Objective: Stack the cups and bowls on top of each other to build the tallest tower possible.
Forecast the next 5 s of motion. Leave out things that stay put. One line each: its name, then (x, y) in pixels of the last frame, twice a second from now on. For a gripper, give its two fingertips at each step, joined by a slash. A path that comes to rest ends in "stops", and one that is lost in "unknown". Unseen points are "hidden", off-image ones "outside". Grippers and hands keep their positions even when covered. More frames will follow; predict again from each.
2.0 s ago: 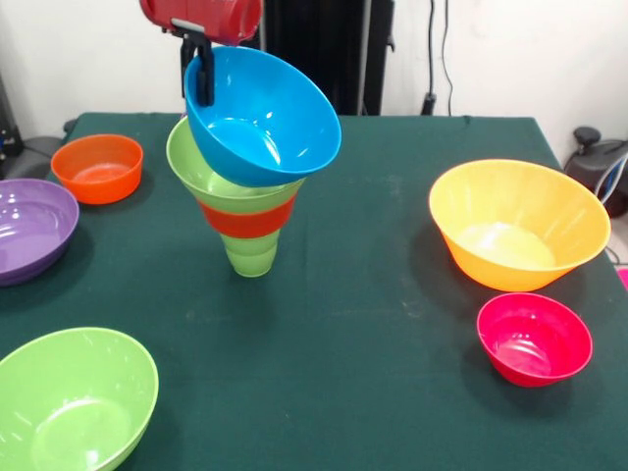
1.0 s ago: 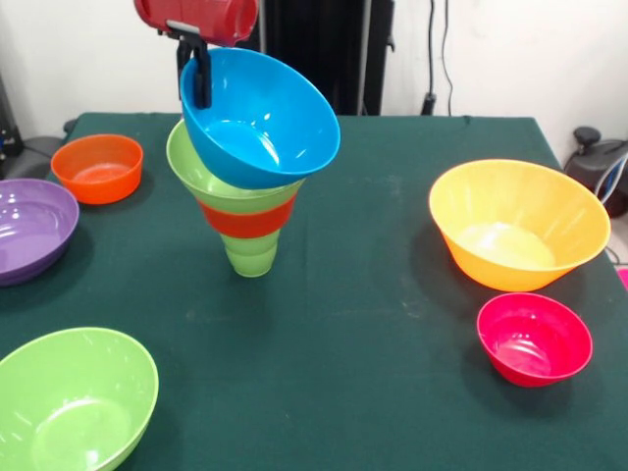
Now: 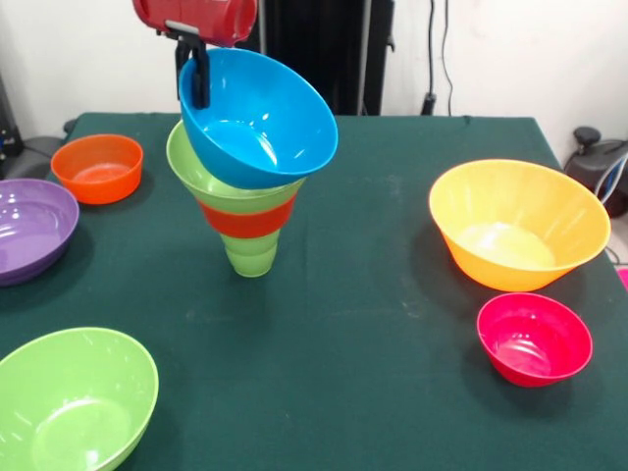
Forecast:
blue bowl: (255, 121) (246, 121) (235, 120) (234, 120) (234, 120) (236, 120) (239, 120) (245, 120) (250, 120) stops
gripper: (196, 106)/(196, 106) (186, 105)/(186, 105) (175, 104)/(175, 104) (175, 104)/(175, 104) (175, 104)/(175, 104) (177, 105)/(177, 105) (182, 105)/(182, 105) (187, 105)/(187, 105) (193, 105)/(193, 105) stops

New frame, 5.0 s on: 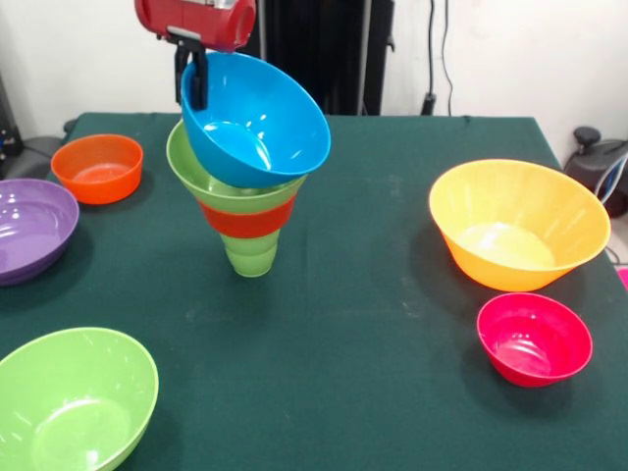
blue bowl: (253, 122) (253, 126) (255, 129) (259, 130) (262, 130) (253, 136) (229, 148) (235, 150) (240, 153) stops
gripper: (195, 108)/(195, 108) (194, 111)/(194, 111) (196, 114)/(196, 114) (202, 116)/(202, 116) (204, 116)/(204, 116) (211, 119)/(198, 115) (221, 123)/(187, 113) (222, 123)/(188, 114) (224, 124)/(189, 114) (225, 115)/(188, 106) (228, 64)/(183, 54)

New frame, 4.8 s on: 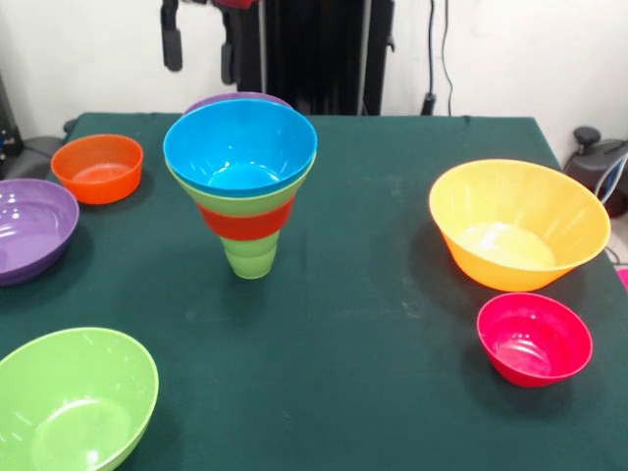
gripper: (226, 79)/(185, 69) (244, 29)/(190, 22) outside outside (316, 18)/(247, 16) (355, 120)/(292, 118) (385, 143)/(327, 140) (391, 140)/(333, 136) (380, 132)/(316, 127) (375, 172)/(302, 166) (368, 235)/(293, 226)

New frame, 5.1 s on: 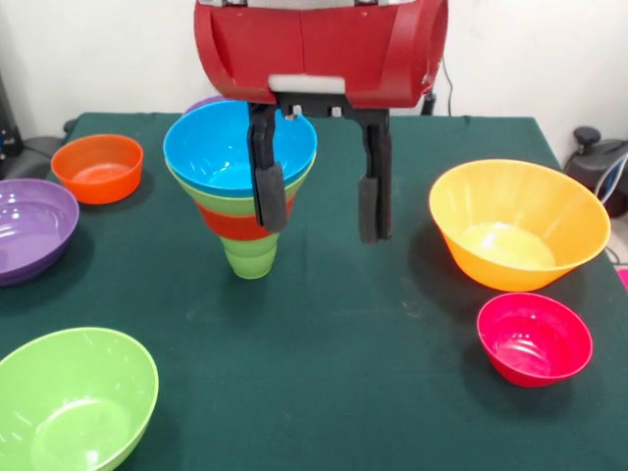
gripper: (368, 236)/(292, 227) (377, 211)/(303, 202) (476, 116)/(391, 112) (538, 72)/(449, 72) (542, 81)/(453, 83) (542, 81)/(452, 82) (539, 109)/(457, 111) (508, 148)/(432, 146) (457, 214)/(378, 207) (429, 261)/(356, 251) (428, 265)/(356, 255)

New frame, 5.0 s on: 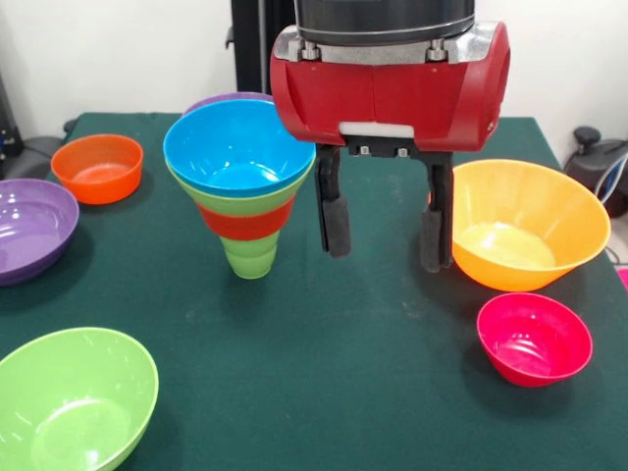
gripper: (428, 266)/(355, 255) (425, 271)/(351, 261) (378, 332)/(300, 318) (249, 389)/(173, 373) (171, 400)/(111, 383) (202, 407)/(148, 391) (231, 401)/(177, 387) (219, 414)/(168, 400) (173, 414)/(121, 397) (106, 399)/(56, 379) (105, 406)/(60, 388)

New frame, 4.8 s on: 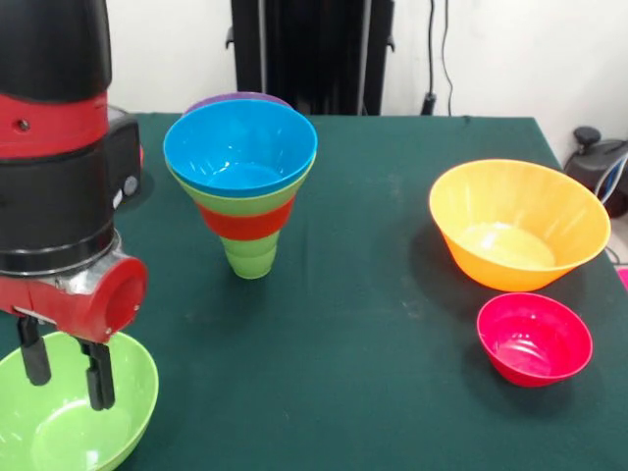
large green bowl: (69, 406) (69, 406) (69, 406) (69, 406) (72, 405) (86, 397) (95, 392) (109, 351) (102, 348) (99, 358) (130, 333)
gripper: (98, 402)/(52, 383) (149, 397)/(106, 382) (185, 362)/(142, 349) (166, 386)/(125, 372) (157, 405)/(120, 391) (188, 389)/(152, 377) (208, 359)/(172, 348) (202, 358)/(179, 351) (181, 365)/(181, 365) (177, 361)/(177, 361) (178, 318)/(178, 318)

